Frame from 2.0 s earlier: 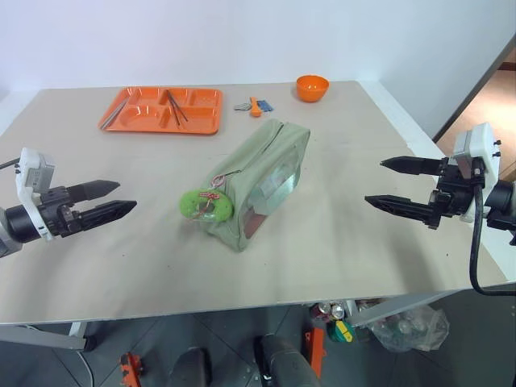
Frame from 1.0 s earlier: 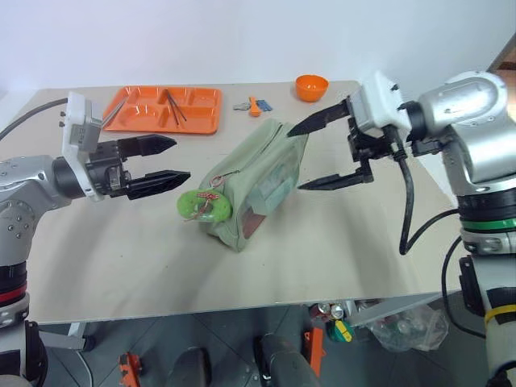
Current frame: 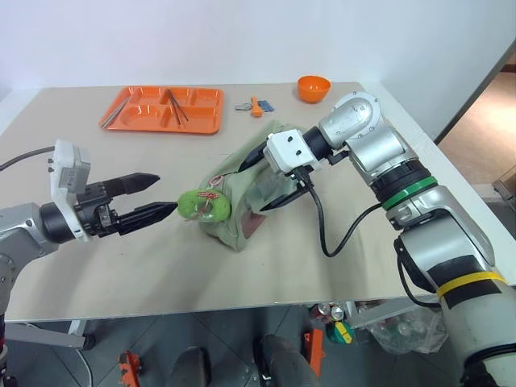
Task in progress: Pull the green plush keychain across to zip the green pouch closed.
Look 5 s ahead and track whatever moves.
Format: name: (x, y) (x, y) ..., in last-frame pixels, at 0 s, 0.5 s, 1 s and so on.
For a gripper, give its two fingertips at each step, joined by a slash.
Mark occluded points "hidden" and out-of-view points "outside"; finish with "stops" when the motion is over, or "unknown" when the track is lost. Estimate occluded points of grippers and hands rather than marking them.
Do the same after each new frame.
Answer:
green pouch: (255, 183) (255, 183) (255, 183) (255, 183) (255, 183) (255, 183) (255, 173) (257, 172) (273, 159) (278, 168) (257, 157)
green plush keychain: (206, 206) (206, 206) (206, 206) (206, 206) (206, 206) (209, 205) (199, 176) (201, 170) (210, 126) (207, 138) (187, 123)
left gripper: (160, 177)/(178, 204) (164, 173)/(182, 199) (166, 171)/(184, 197) (165, 169)/(183, 195) (167, 169)/(184, 195) (169, 170)/(186, 197) (169, 170)/(186, 196) (164, 168)/(181, 192) (143, 167)/(163, 191) stops
right gripper: (238, 171)/(260, 210) (252, 167)/(268, 204) (260, 164)/(275, 202) (259, 160)/(272, 198) (260, 161)/(272, 200) (263, 162)/(274, 200) (271, 163)/(267, 174) (273, 155)/(267, 167) (277, 129)/(269, 143) (272, 134)/(266, 149) (253, 123)/(246, 139)

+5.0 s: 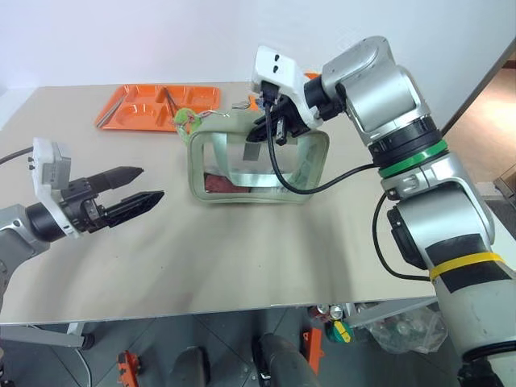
green pouch: (257, 157) (251, 170) (251, 170) (248, 170) (248, 170) (245, 171) (236, 174) (237, 175) (237, 175) (238, 176) (240, 181)
green plush keychain: (187, 123) (179, 144) (179, 144) (176, 145) (176, 145) (173, 146) (165, 147) (167, 139) (169, 131) (178, 113) (228, 152)
left gripper: (144, 170)/(164, 193) (144, 168)/(164, 192) (144, 164)/(164, 186) (143, 164)/(161, 183) (141, 168)/(160, 188) (103, 152)/(123, 159) (144, 152)/(163, 157) (153, 142)/(165, 147) (162, 133)/(168, 136) (176, 113)/(177, 116) (225, 147)/(228, 151)
right gripper: (253, 123)/(246, 139) (240, 143)/(235, 161) (281, 84)/(286, 119) (310, 142)/(303, 170) (307, 156)/(298, 185) (300, 167)/(293, 174) (293, 177)/(285, 183) (293, 178)/(286, 184) (293, 179)/(287, 186) stops

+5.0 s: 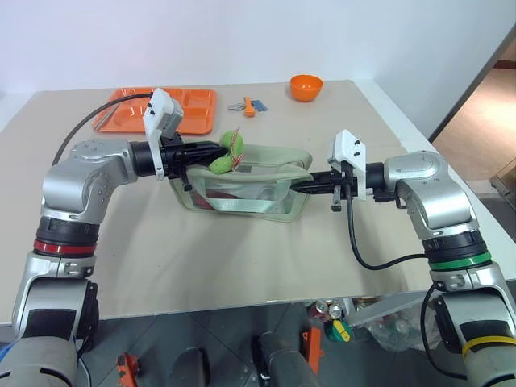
green plush keychain: (228, 152) (223, 145) (221, 145) (219, 146) (218, 146) (217, 146) (216, 145) (219, 145) stops
left gripper: (225, 147)/(228, 151) (208, 125)/(227, 144) (195, 135)/(213, 152) (183, 151)/(200, 167) (177, 164)/(190, 177) (178, 169)/(186, 176) (179, 173)/(183, 176) (181, 173)/(185, 175) (185, 174)/(189, 177) stops
right gripper: (296, 181)/(289, 188) (296, 181)/(289, 187) (295, 181)/(288, 188) (295, 182)/(288, 189) (294, 183)/(288, 190) (294, 182)/(287, 188) (297, 171)/(286, 188) (327, 128)/(320, 155) (249, 124)/(246, 159) (231, 137)/(231, 173) (217, 134)/(217, 169)

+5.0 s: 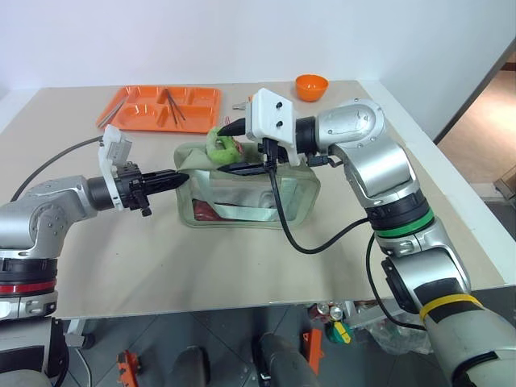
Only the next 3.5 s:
green plush keychain: (223, 146) (225, 143) (252, 139) (291, 154) (331, 170) (310, 196) (303, 197) hidden
left gripper: (185, 174)/(189, 177) (186, 174)/(190, 177) (187, 174)/(191, 177) (187, 174)/(191, 177) (187, 174)/(191, 177) (185, 177)/(189, 179) (176, 168)/(182, 175) (128, 181)/(146, 194)
right gripper: (217, 134)/(217, 169) (225, 146)/(223, 154) (255, 140)/(253, 148) (294, 154)/(292, 162) (332, 168)/(331, 176) (316, 191)/(315, 198) (310, 172)/(307, 192) (358, 160)/(350, 197)

